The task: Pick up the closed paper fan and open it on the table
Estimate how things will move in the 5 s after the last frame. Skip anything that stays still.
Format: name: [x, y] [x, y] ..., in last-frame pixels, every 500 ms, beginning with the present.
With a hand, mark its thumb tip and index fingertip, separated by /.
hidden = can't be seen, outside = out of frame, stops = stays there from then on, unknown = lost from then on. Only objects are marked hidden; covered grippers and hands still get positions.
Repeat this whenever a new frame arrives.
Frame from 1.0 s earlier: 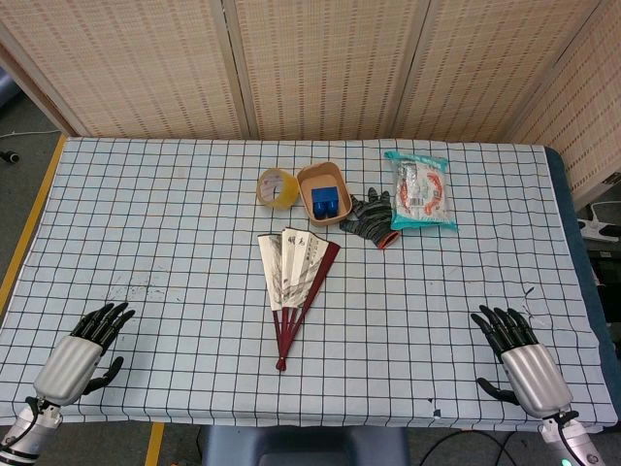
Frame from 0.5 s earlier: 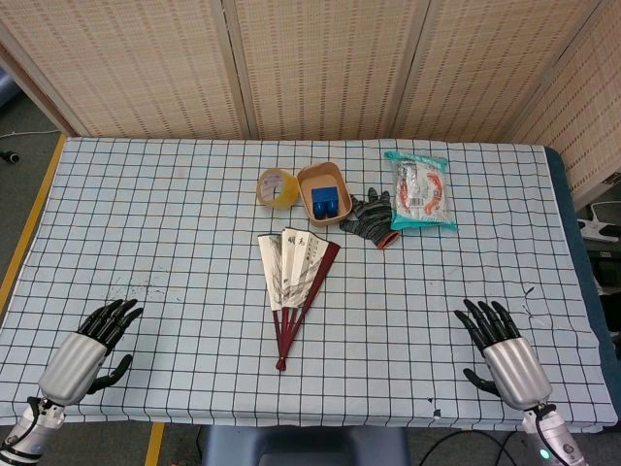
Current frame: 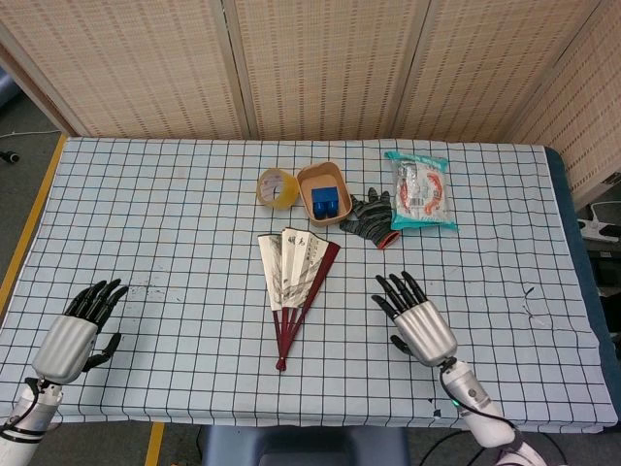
folding paper fan with red ribs: [293, 278] [293, 278] [293, 279] [290, 281] [281, 284] [272, 272] [260, 271] [252, 269] [260, 257] [293, 249] [318, 262]
left robot hand: [118, 334]/[128, 287] [115, 324]/[124, 279] [114, 324]/[122, 279] [114, 323]/[122, 279] [128, 328]/[138, 288] [201, 338]/[202, 285] [229, 326]/[226, 277] [220, 304]/[220, 270] [207, 316]/[213, 276] [199, 290]/[203, 272] [196, 296]/[200, 273]
right robot hand: [392, 337]/[373, 296] [328, 307]/[313, 284] [303, 306]/[291, 287] [297, 305]/[287, 288] [285, 297]/[278, 283] [267, 276]/[264, 266] [253, 268]/[250, 259] [249, 266]/[247, 258] [275, 256]/[272, 248] [310, 258]/[306, 249] [319, 259]/[317, 251]

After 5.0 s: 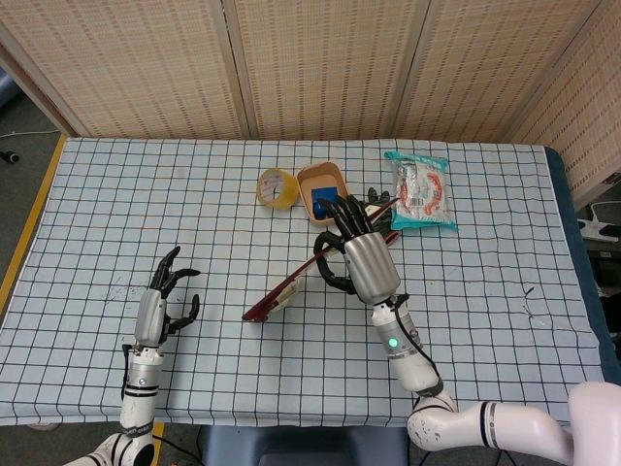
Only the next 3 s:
folding paper fan with red ribs: [318, 262] [278, 250] [261, 266] [282, 288] [308, 300] [338, 313] [344, 316]
left robot hand: [196, 296]/[200, 273] [172, 286]/[169, 253] [152, 277]/[148, 244] [146, 279]/[141, 246] [143, 283]/[139, 251] [144, 285]/[140, 251] [137, 303]/[127, 258]
right robot hand: [319, 259]/[317, 251] [283, 236]/[281, 228] [267, 273]/[262, 262] [316, 316]/[298, 291] [359, 329]/[335, 287] [402, 332]/[377, 287] [425, 341]/[403, 287]

